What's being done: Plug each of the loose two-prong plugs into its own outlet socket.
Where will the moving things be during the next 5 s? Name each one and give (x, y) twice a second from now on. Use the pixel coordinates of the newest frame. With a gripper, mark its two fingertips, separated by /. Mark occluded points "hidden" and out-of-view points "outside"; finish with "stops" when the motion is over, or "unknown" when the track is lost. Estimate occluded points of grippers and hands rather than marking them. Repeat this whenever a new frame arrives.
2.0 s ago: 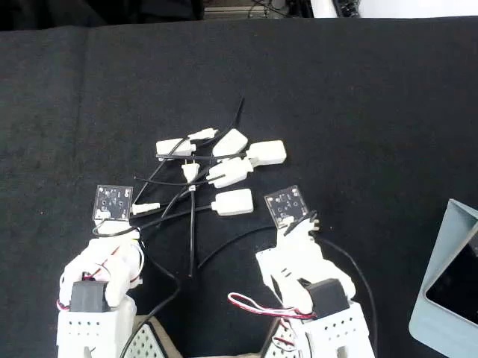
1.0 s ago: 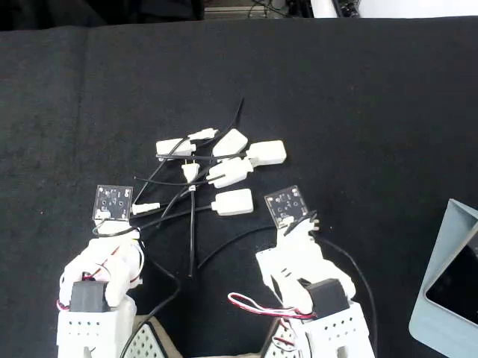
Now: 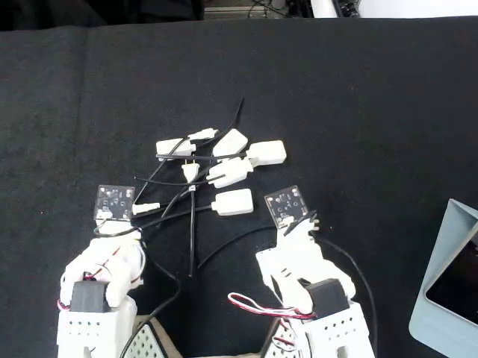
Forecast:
white two-prong plug with black cord: (290, 229) (290, 229) (290, 229) (290, 229) (290, 229) (290, 229) (290, 229) (291, 227) (292, 223) (276, 205) (269, 202)
left gripper: (124, 233)/(134, 233) (107, 234)/(117, 233) (91, 235)/(100, 233) stops
right gripper: (279, 243)/(288, 240) (276, 230)/(286, 227) (273, 217)/(283, 213) (275, 224)/(287, 213) (280, 231)/(294, 212) (294, 231)/(305, 210) (291, 234)/(301, 217) (294, 232)/(299, 222) (292, 227)/(298, 217) (275, 210)/(282, 201) (268, 208)/(275, 199)

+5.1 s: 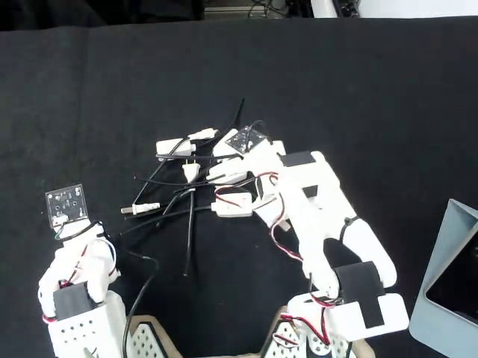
white two-prong plug with black cord: (268, 203) (267, 197) (266, 192) (238, 188) (212, 197) (205, 204) (208, 207) (211, 210) (238, 197) (265, 183) (292, 170)
left gripper: (87, 236)/(96, 233) (84, 230)/(92, 228) (80, 225)/(88, 223) (70, 191)/(75, 189) (121, 166)/(126, 165) (154, 165)/(159, 165) (171, 172)/(178, 173) (188, 180)/(196, 181) (192, 184)/(200, 191) (196, 189)/(204, 202) (200, 193)/(208, 213)
right gripper: (267, 208)/(274, 199) (264, 202)/(273, 195) (262, 196)/(272, 190) (232, 192)/(243, 186) (204, 199)/(217, 193) (198, 206)/(211, 199) (201, 208)/(214, 201) (204, 211)/(217, 204) (230, 197)/(244, 193) (256, 183)/(271, 183) (282, 169)/(298, 172)

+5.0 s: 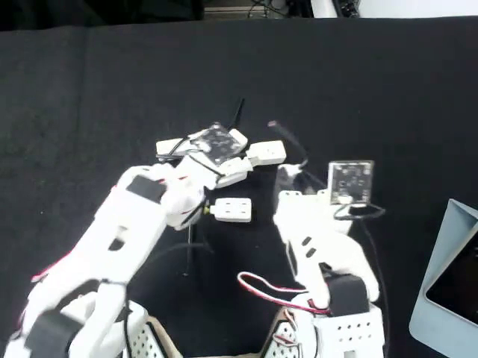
white two-prong plug with black cord: (292, 170) (302, 170) (304, 171) (301, 171) (275, 169) (243, 167) (216, 168) (205, 179) stops
white outlet socket with black cord: (231, 210) (231, 209) (231, 208) (213, 203) (205, 202) (202, 202) (199, 202) stops
left gripper: (200, 193)/(208, 213) (232, 196)/(231, 228) (239, 196)/(239, 219) (217, 187)/(221, 206) (179, 193)/(190, 209) (137, 203)/(156, 215) (105, 211)/(129, 221) (105, 212)/(129, 223) stops
right gripper: (282, 169)/(298, 172) (294, 168)/(309, 173) (296, 168)/(311, 174) (294, 169)/(308, 174) (268, 169)/(282, 171) (238, 170)/(250, 168) (211, 173)/(222, 168) (201, 184)/(212, 178) stops

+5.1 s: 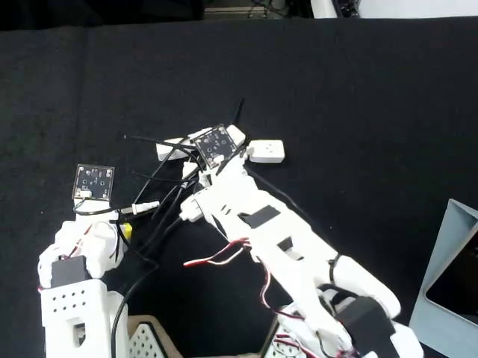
white two-prong plug with black cord: (206, 181) (200, 188) (197, 195) (201, 200) (204, 201) (208, 192) (210, 189) (212, 186) (210, 187) (206, 192) (205, 192)
left gripper: (105, 213)/(131, 225) (114, 188)/(146, 193) (137, 170)/(172, 173) (161, 172)/(196, 181) (140, 180)/(174, 185) (81, 195)/(114, 186) stops
right gripper: (199, 186)/(213, 179) (192, 192)/(206, 185) (189, 197)/(203, 190) (194, 204)/(208, 196) (196, 205)/(211, 197) (200, 196)/(215, 189) (202, 192)/(217, 186) (204, 188)/(218, 183) (202, 190)/(217, 184) (199, 195)/(213, 189) (198, 197)/(212, 190)

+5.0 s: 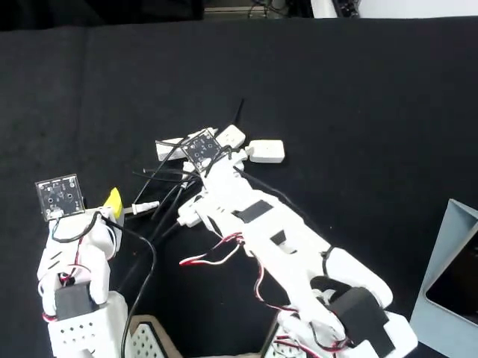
white two-prong plug with black cord: (205, 192) (207, 146) (211, 124) (215, 101) (219, 88) (222, 89) stops
white outlet socket with black cord: (194, 210) (193, 162) (199, 141) (206, 121) (211, 107) (215, 103) stops
white outlet socket with black cord: (264, 151) (264, 151) (264, 151) (264, 151) (264, 151) (264, 151) (264, 152) (262, 162) (250, 191) (241, 205) (241, 210)
right gripper: (198, 197)/(212, 190) (200, 152)/(214, 145) (204, 129)/(219, 123) (209, 106)/(223, 100) (215, 101)/(229, 94) (223, 124)/(238, 112) (230, 147)/(243, 133) (234, 165)/(244, 151) (225, 180)/(234, 170) (209, 191)/(221, 180) (198, 196)/(212, 184)

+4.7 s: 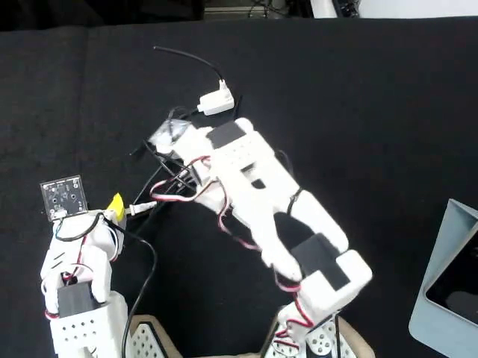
white outlet socket with black cord: (239, 209) (242, 210) (248, 214) (250, 216) (251, 217) stops
right gripper: (203, 194)/(217, 182) (194, 198)/(209, 185) (203, 200)/(214, 187) (204, 198)/(212, 188) (203, 197)/(211, 188) (200, 200)/(210, 190) (197, 202)/(209, 191) (195, 205)/(208, 193) (193, 210)/(208, 194) (193, 210)/(206, 195) (189, 212)/(200, 201)

